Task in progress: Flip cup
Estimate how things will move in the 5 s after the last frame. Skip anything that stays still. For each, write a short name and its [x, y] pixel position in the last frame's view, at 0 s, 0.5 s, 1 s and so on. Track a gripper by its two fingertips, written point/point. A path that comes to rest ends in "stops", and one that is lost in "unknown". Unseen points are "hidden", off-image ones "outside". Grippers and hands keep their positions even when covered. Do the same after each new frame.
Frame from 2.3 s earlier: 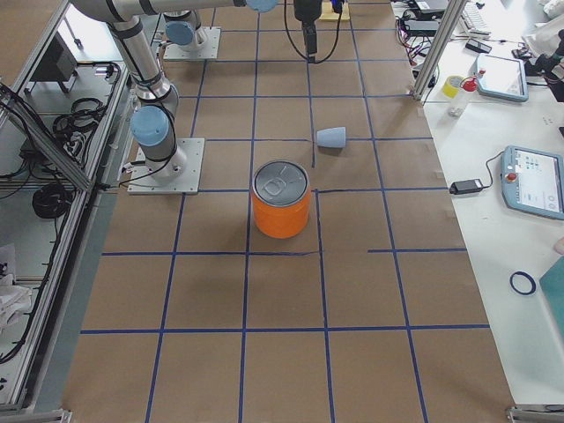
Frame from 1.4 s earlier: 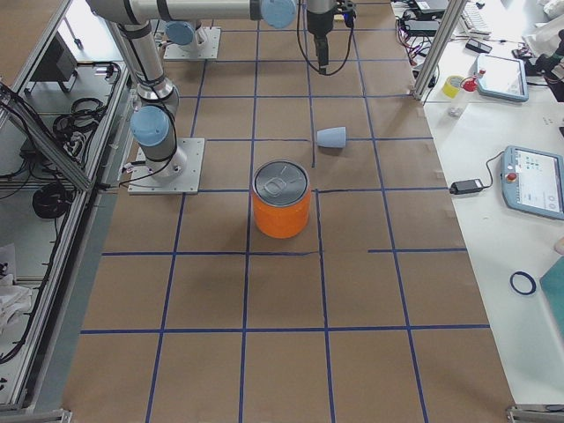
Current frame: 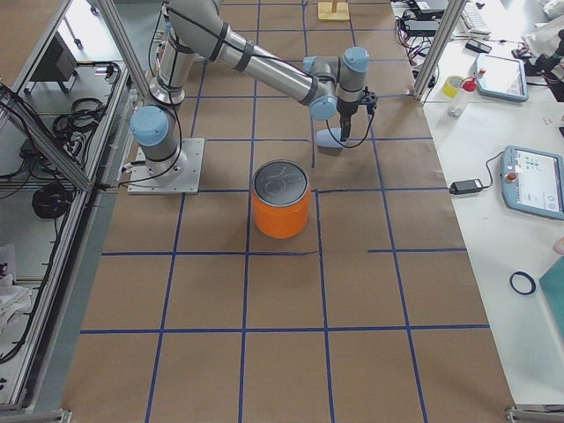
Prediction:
light blue cup: [331, 137] [331, 136] [331, 136] [330, 129] [324, 110] [318, 90] [314, 76] [313, 76] [313, 77] stops
robot's right gripper: [342, 128]/[343, 144] [341, 131]/[341, 148] [339, 133]/[339, 148] [342, 117]/[344, 131] [328, 76]/[335, 89] [314, 66]/[326, 75] [310, 70]/[326, 73] [306, 72]/[323, 72] [304, 74]/[321, 72] [305, 77]/[321, 74] [305, 77]/[325, 75]

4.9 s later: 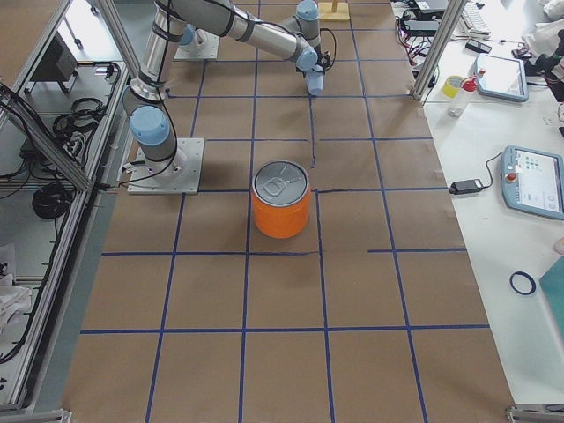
light blue cup: [315, 81] [315, 79] [315, 78] [315, 78] [315, 78] [315, 78] [315, 78] [316, 77] [318, 74] [325, 61] [336, 38]
robot's left gripper: outside outside outside/[304, 1] [316, 19]/[321, 24] [320, 52]/[325, 54] [318, 66]/[324, 66] [314, 71]/[321, 71] [316, 75]/[319, 75] [326, 68]/[326, 68] [330, 51]/[331, 52] [338, 31]/[338, 31]
robot's right gripper: [305, 77]/[324, 75] [311, 74]/[331, 72] [316, 67]/[338, 70] [314, 64]/[336, 73] [315, 59]/[331, 71] [307, 49]/[316, 66] [304, 49]/[308, 66] stops

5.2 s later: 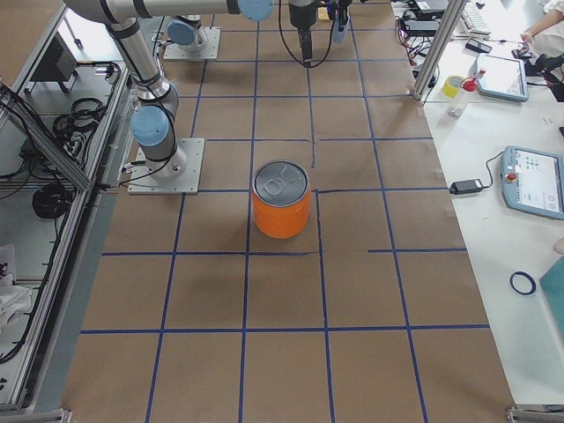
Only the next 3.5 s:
robot's left gripper: [341, 31]/[341, 32] [344, 35]/[344, 36] [341, 34]/[342, 37] [334, 12]/[337, 23] outside outside outside outside

